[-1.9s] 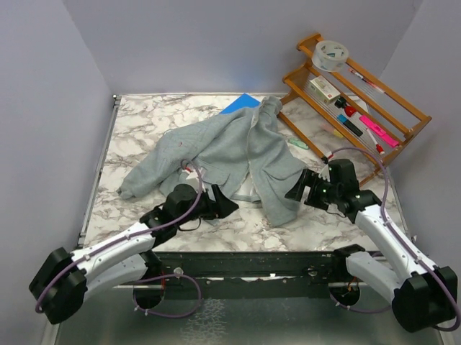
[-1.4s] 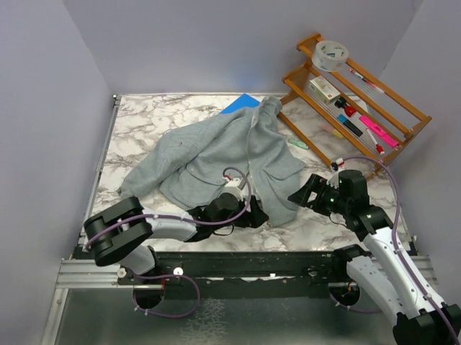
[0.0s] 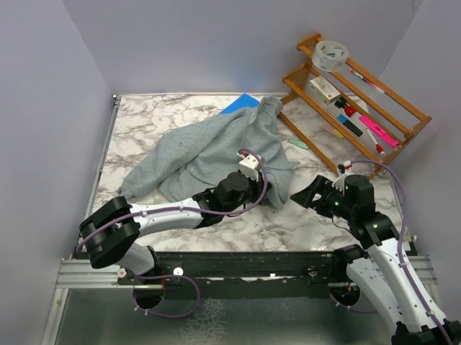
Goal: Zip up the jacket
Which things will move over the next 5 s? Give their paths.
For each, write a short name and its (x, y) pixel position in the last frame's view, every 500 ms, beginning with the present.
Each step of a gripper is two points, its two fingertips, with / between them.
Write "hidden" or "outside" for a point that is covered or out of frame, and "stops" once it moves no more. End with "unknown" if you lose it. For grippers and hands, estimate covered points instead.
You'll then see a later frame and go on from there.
robot's left gripper: (270, 186)/(270, 186) (254, 194)/(254, 194) (259, 190)/(259, 190) (264, 179)/(264, 179) (269, 189)/(269, 189) (270, 192)/(270, 192) (266, 192)/(272, 195) (263, 194)/(269, 198) (264, 195)/(264, 195) (260, 187)/(260, 187) (255, 178)/(255, 178)
robot's right gripper: (292, 196)/(307, 204) (290, 197)/(304, 203) (281, 206)/(291, 208) (279, 199)/(286, 199) (277, 194)/(285, 191) (276, 189)/(278, 188) (278, 189)/(278, 189) (279, 190)/(279, 190) (280, 189)/(285, 186) (289, 185)/(301, 186) (271, 201)/(280, 198)

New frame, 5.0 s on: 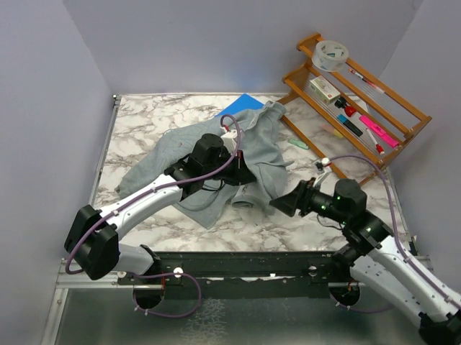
robot's right gripper: (270, 202)/(279, 199) (228, 220)/(242, 209) (244, 199)/(256, 190) (251, 199)/(257, 188) (246, 195)/(250, 186) (245, 191)/(246, 187) (245, 190)/(245, 190) stops

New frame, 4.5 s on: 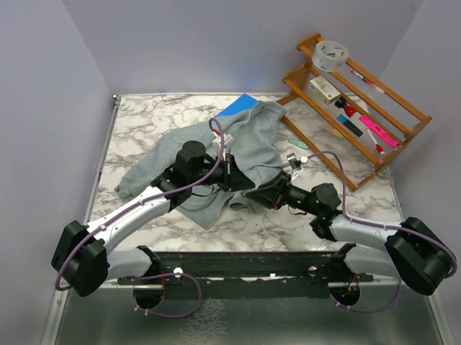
robot's left gripper: (255, 184)/(255, 184) (254, 184)/(254, 184) (246, 182)/(254, 185) (204, 192)/(225, 193) (200, 223)/(221, 225) (224, 221)/(242, 225) (231, 224)/(251, 229) (209, 219)/(231, 225) (203, 215)/(226, 221) (206, 214)/(230, 220) (210, 216)/(232, 223)
robot's right gripper: (246, 193)/(246, 191) (245, 192)/(245, 191) (249, 189)/(249, 189) (274, 185)/(274, 185) (276, 187)/(276, 188) (279, 177)/(280, 177) (288, 170)/(288, 170) (286, 175)/(286, 175) (284, 180)/(284, 180) stops

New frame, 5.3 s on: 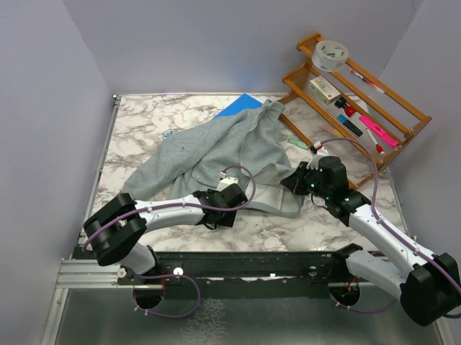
grey zip jacket: (218, 160) (219, 160) (219, 160) (218, 164) (218, 168) (218, 171) stops
robot's left gripper: (214, 216)/(229, 221) (228, 216)/(228, 216) (239, 208)/(239, 208) (236, 188)/(236, 188) (235, 169)/(235, 170) (235, 163)/(235, 163) stops
robot's right gripper: (283, 181)/(283, 181) (281, 181)/(282, 181) (278, 177)/(278, 177) (274, 173)/(274, 173) (263, 179)/(263, 179) (251, 179)/(251, 179) (246, 176)/(246, 176) (245, 174)/(245, 174) stops

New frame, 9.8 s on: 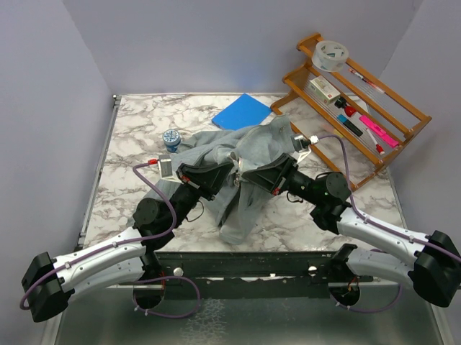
grey zip jacket: (219, 176) (219, 176) (219, 176) (219, 176) (219, 176) (219, 176) (220, 176) (223, 178) (226, 181) stops
robot's left gripper: (231, 162)/(231, 162) (231, 162)/(231, 162) (231, 162)/(231, 162) (231, 162)/(231, 162) (231, 162)/(231, 162) (231, 164)/(231, 164) (233, 166)/(233, 166) (228, 159)/(228, 159) (220, 152)/(220, 152) (224, 152)/(224, 152) (227, 153)/(227, 153)
robot's right gripper: (242, 173)/(242, 173) (243, 173)/(243, 172) (242, 172)/(242, 172) (242, 172)/(242, 172) (241, 173)/(241, 173) (241, 171)/(241, 171) (241, 169)/(241, 169) (242, 164)/(242, 164) (246, 162)/(246, 162) (242, 167)/(242, 167) (240, 164)/(240, 164)

